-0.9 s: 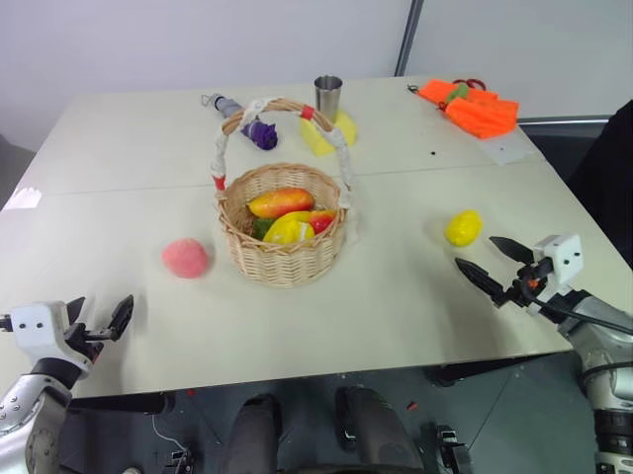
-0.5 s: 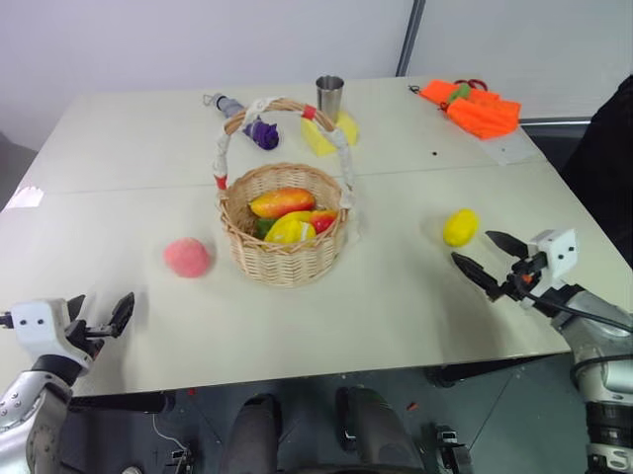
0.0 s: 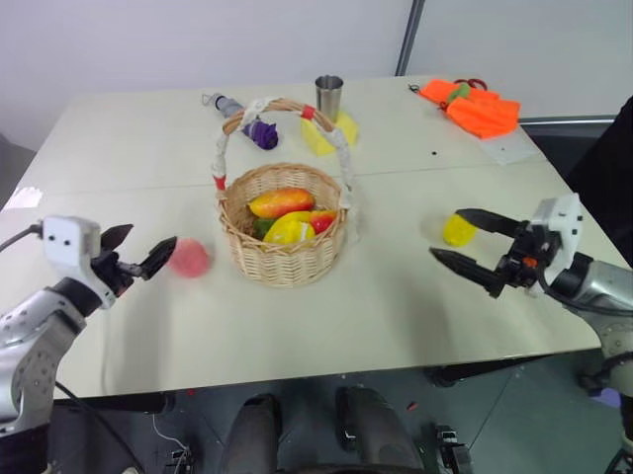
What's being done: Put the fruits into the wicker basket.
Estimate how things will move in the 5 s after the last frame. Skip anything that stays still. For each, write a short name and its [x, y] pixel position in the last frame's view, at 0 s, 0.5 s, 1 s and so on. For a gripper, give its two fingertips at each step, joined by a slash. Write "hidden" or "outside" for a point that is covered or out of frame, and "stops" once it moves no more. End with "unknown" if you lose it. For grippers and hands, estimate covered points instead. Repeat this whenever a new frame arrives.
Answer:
pink peach: [186, 258] [182, 258] [184, 256] [224, 232] [255, 216] stops
yellow lemon: [460, 228] [462, 227] [462, 227] [465, 228] [467, 229] [454, 221] [449, 199] [452, 199] [453, 199] [455, 191] [458, 181]
left gripper: [133, 224]/[177, 236] [170, 239]/[207, 257] [172, 241]/[206, 259] [228, 208]/[261, 236] [276, 188]/[307, 225] [289, 191]/[316, 233] [282, 196]/[312, 236] [268, 201]/[297, 240] [266, 202]/[295, 241] [261, 204]/[291, 242] [256, 207]/[286, 244]
right gripper: [429, 249]/[455, 211] [369, 300]/[378, 240] [363, 301]/[374, 244] [415, 254]/[438, 226] [461, 218]/[492, 213] [442, 236]/[474, 219] [442, 229]/[475, 215] [435, 209]/[471, 198] [434, 193]/[468, 183] [438, 187]/[470, 178] [443, 183]/[473, 174]

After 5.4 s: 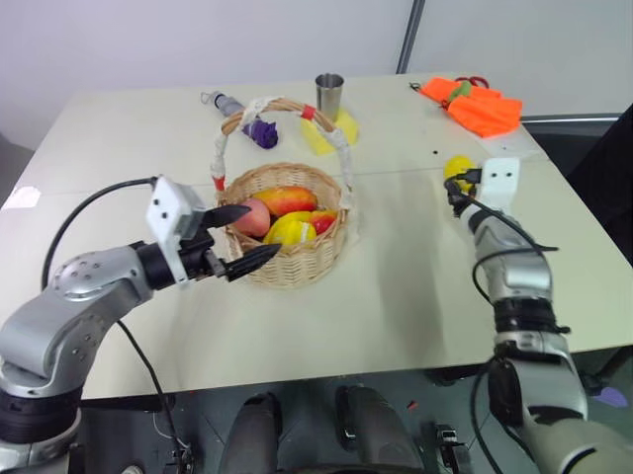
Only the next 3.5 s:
pink peach: [255, 217] [255, 217] [255, 217] [255, 217] [257, 216] [375, 152] [396, 153] [416, 154]
yellow lemon: [460, 173] [362, 186] [300, 196] [295, 200] [299, 202] [418, 148] [437, 153] [456, 158]
wicker basket: [286, 209] [286, 209] [286, 209] [287, 209] [291, 206] [418, 144] [435, 150] [452, 155]
red-orange mango: [284, 202] [284, 202] [284, 202] [284, 202] [286, 200] [408, 144] [426, 149] [445, 153]
yellow fruit with white patch: [292, 231] [292, 231] [292, 231] [293, 232] [295, 232] [405, 172] [422, 175] [439, 178]
red and yellow fruit: [319, 221] [319, 221] [319, 221] [321, 222] [323, 221] [436, 170] [452, 175] [467, 180]
left gripper: [251, 208]/[282, 245] [212, 218]/[242, 249] [200, 226]/[232, 253] [208, 228]/[239, 253] [217, 231]/[247, 255] [228, 222]/[258, 247] [206, 231]/[239, 250] [184, 240]/[221, 253]
right gripper: [447, 181]/[476, 171] [358, 203]/[383, 183] [299, 222]/[324, 188] [308, 208]/[336, 181] [339, 176]/[362, 172] [483, 126]/[501, 124] [470, 168]/[498, 158] [458, 210]/[494, 191]

